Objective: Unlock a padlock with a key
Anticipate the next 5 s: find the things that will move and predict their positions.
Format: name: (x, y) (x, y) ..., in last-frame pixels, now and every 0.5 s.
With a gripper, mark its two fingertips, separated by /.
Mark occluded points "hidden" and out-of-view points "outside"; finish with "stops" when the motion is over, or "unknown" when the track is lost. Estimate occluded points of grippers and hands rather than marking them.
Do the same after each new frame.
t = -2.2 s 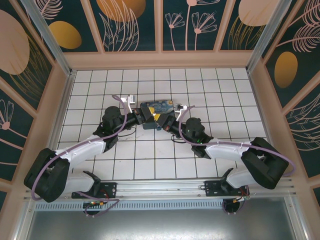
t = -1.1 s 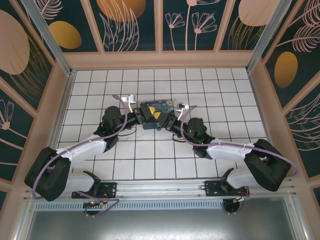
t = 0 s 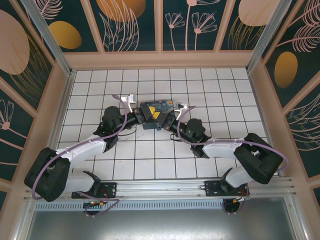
small silver key: (154, 113) (154, 113) (154, 114) (154, 115) (155, 116) (160, 107) (161, 101) (161, 102) (161, 104) stops
robot's left gripper: (154, 107)/(154, 107) (154, 107)/(154, 107) (154, 107)/(154, 107) (154, 108)/(154, 108) (152, 109)/(154, 108) (142, 112)/(150, 110) (143, 134)/(152, 132) (145, 132)/(155, 132) (147, 129)/(155, 130) (151, 131)/(159, 132) (152, 127)/(160, 129)
robot's right gripper: (154, 113)/(155, 114) (153, 114)/(154, 115) (154, 114)/(154, 114) (155, 116)/(155, 116) (156, 115)/(156, 115) (164, 108)/(164, 108) (161, 100)/(161, 100) (161, 101)/(161, 101) (162, 103)/(162, 103) (163, 106)/(163, 106) (162, 107)/(162, 107)

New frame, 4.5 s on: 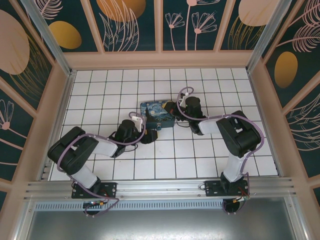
robot's left gripper: (151, 131)/(159, 132) (152, 127)/(160, 129) (155, 125)/(163, 127) (159, 124)/(166, 126) (160, 123)/(167, 124) (162, 123)/(168, 123) (161, 123)/(167, 123) (158, 123)/(165, 123) (159, 123)/(163, 122) stops

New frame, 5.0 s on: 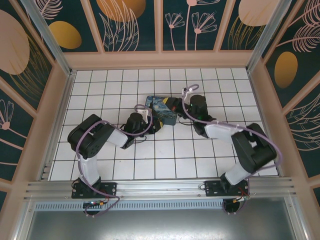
small silver key: (162, 101) (166, 128) (168, 137) (169, 134) (168, 134) (167, 128) (166, 127) stops
robot's right gripper: (164, 100)/(164, 100) (167, 131)/(167, 131) (170, 138)/(170, 138) (172, 133)/(172, 133) (171, 133)/(171, 133) (169, 128)/(169, 128) (169, 126)/(169, 126) (168, 126)/(168, 126) stops

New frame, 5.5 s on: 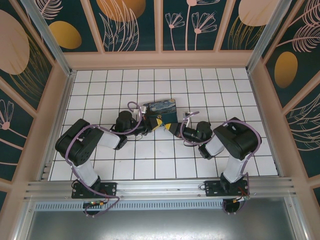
small silver key: (165, 127) (165, 127) (163, 124) (163, 123) (162, 123) (161, 124) (165, 123) (168, 121) (168, 124) stops
robot's right gripper: (166, 125)/(166, 125) (166, 125)/(166, 125) (165, 121)/(165, 121) (165, 121)/(165, 121) (163, 121)/(163, 121) (162, 121)/(162, 121) (167, 119)/(167, 119) (171, 121)/(171, 121) stops

